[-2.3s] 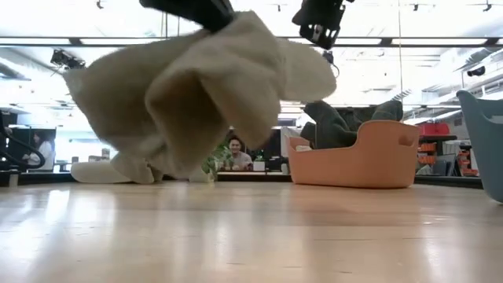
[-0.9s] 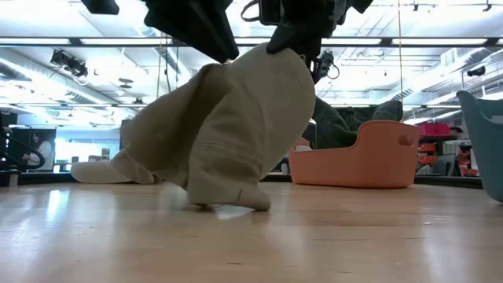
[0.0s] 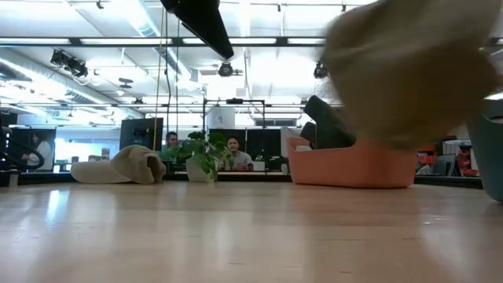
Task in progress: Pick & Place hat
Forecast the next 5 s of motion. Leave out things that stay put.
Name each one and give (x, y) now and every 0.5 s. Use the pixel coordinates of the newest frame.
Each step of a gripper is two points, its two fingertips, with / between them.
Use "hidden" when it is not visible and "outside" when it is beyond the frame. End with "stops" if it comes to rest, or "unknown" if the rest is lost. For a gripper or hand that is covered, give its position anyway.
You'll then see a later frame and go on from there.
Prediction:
robot's left gripper: (230, 58)/(231, 57) (232, 64)/(234, 63) (233, 65)/(236, 64) (233, 66)/(237, 65) (232, 68)/(235, 66) (231, 68)/(234, 66) (230, 68)/(232, 65) (156, 52)/(161, 49) (140, 69)/(148, 67) (130, 132)/(142, 132) (125, 144)/(140, 144)
robot's right gripper: outside outside outside outside outside outside outside outside outside/(371, 7) (329, 24)/(323, 36) (320, 24)/(315, 36)

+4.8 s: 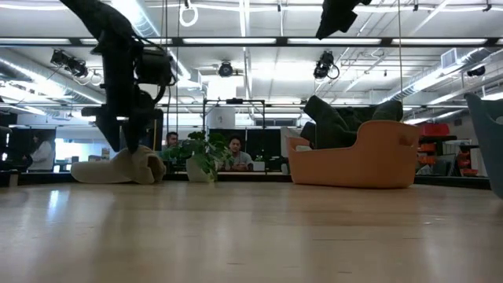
beige baseball cap: (123, 167) (125, 167) (130, 168) (136, 169) (149, 164) (181, 94) (210, 68) (222, 60) (251, 73) (350, 40) (426, 9)
robot's left gripper: (119, 150)/(133, 152) (123, 148)/(140, 148) (116, 163)/(134, 162) (131, 163)/(132, 163) (132, 154)/(132, 154) (165, 99)/(165, 99) (201, 67)/(201, 67) (214, 47)/(214, 46) (213, 50)/(214, 42) (213, 59)/(217, 41) (213, 60)/(217, 42)
robot's right gripper: (323, 26)/(319, 38) (320, 24)/(315, 36) (319, 24)/(315, 36) (316, 21)/(312, 34) (312, 11)/(308, 26) (256, 8)/(255, 24) (226, 35)/(226, 49) (240, 52)/(239, 61) (252, 67)/(252, 68) (328, 47)/(328, 48) outside

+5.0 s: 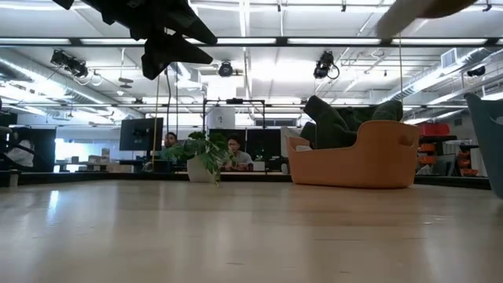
robot's left gripper: (213, 60)/(217, 42) (212, 61)/(216, 44) (212, 62)/(216, 44) (212, 62)/(216, 44) (212, 62)/(216, 44) (211, 62)/(216, 44) (210, 64)/(215, 46) (217, 39)/(220, 19) outside outside (128, 8)/(128, 8)
robot's right gripper: outside outside outside outside outside outside outside outside outside outside (368, 5)/(366, 12)

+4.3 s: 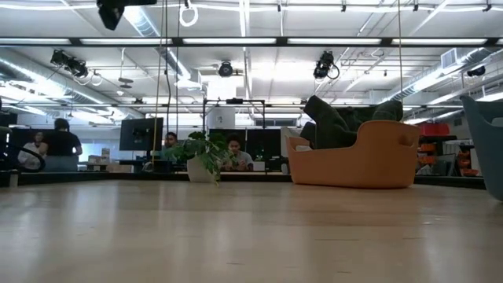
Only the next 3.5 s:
robot's left gripper: outside (132, 6)/(132, 6) (123, 17)/(123, 17) (126, 31)/(126, 31) (126, 32)/(126, 32) (128, 38)/(127, 37) stops
robot's right gripper: outside outside (379, 21)/(376, 27) (388, 33)/(386, 37) (386, 52)/(384, 55) (386, 65)/(384, 68) (387, 89)/(386, 92) (386, 90)/(385, 93)

